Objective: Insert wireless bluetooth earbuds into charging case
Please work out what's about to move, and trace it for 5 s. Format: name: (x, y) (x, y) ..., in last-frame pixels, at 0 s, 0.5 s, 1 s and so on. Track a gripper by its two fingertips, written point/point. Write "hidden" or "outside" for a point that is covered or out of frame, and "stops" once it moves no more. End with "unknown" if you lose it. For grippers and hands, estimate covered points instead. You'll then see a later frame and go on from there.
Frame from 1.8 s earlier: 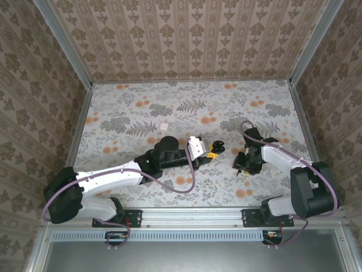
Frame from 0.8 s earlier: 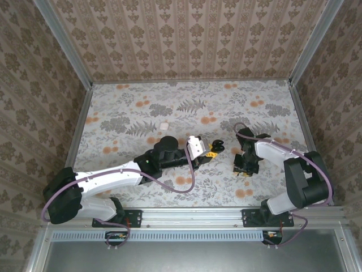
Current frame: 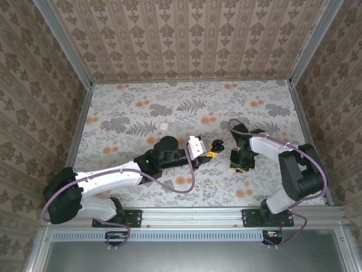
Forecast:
black round charging case: (218, 147) (218, 147) (218, 147) (217, 147) (217, 147) (217, 146) (215, 142) (212, 138) (211, 135) stops
black earbud: (239, 172) (239, 172) (238, 173) (238, 173) (238, 173) (238, 172) (234, 157) (230, 141) (223, 134) (216, 133) (214, 134)
robot's left gripper: (216, 150)/(217, 151) (216, 150)/(217, 151) (216, 150)/(217, 151) (216, 150)/(216, 152) (216, 150)/(216, 151) (215, 150)/(216, 151) (215, 147)/(215, 148) (212, 143)/(213, 145) (210, 139)/(211, 140) stops
robot's right gripper: (233, 168)/(238, 169) (231, 168)/(238, 170) (231, 170)/(238, 172) (233, 170)/(240, 171) (234, 171)/(239, 172) (235, 169)/(238, 169) (234, 146)/(236, 146) (228, 132)/(229, 132) (223, 129)/(224, 129) (216, 129)/(216, 129) (215, 129)/(215, 129)

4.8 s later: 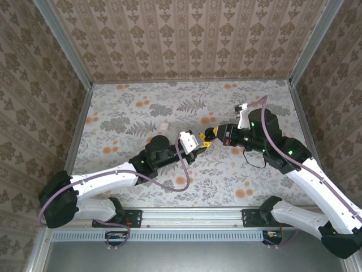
black round charging case: (210, 135) (211, 135) (211, 135) (210, 135) (209, 133) (206, 133) (206, 137) (198, 134) (190, 131) (183, 135) (176, 150)
black earbud: (214, 133) (213, 135) (213, 136) (212, 136) (210, 135) (207, 136) (208, 141) hidden hidden hidden hidden
robot's left gripper: (209, 138)/(210, 140) (209, 138)/(210, 140) (209, 139)/(210, 140) (210, 139)/(210, 140) (209, 137)/(209, 138) (204, 137)/(205, 139) (206, 141)/(206, 143) (205, 140)/(205, 142) (187, 130)/(188, 131) (186, 137)/(187, 138) (186, 153)/(187, 153)
robot's right gripper: (214, 129)/(215, 130) (214, 130)/(215, 130) (213, 132)/(213, 132) (211, 133)/(216, 133) (214, 126)/(223, 126) (214, 122)/(219, 124) (206, 127)/(209, 128) (206, 132)/(208, 132) (216, 132)/(223, 133) (223, 134)/(234, 135) (226, 141)/(240, 143)

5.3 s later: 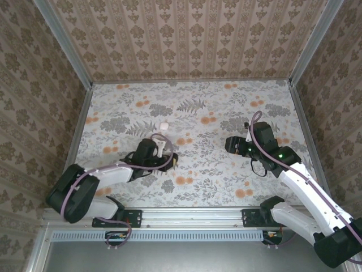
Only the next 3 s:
black round charging case: (173, 158) (166, 160) (160, 162) stops
robot's left gripper: (174, 160)/(175, 160) (157, 161)/(159, 161) (152, 161)/(161, 160) (130, 134)/(145, 134) (111, 135)/(130, 134) (111, 129)/(131, 129) (111, 129)/(130, 128)
robot's right gripper: (227, 142)/(241, 144) (230, 141)/(246, 144) (242, 136)/(263, 140) (254, 133)/(276, 137) (252, 127)/(272, 130) (245, 122)/(265, 124) (244, 123)/(264, 124)

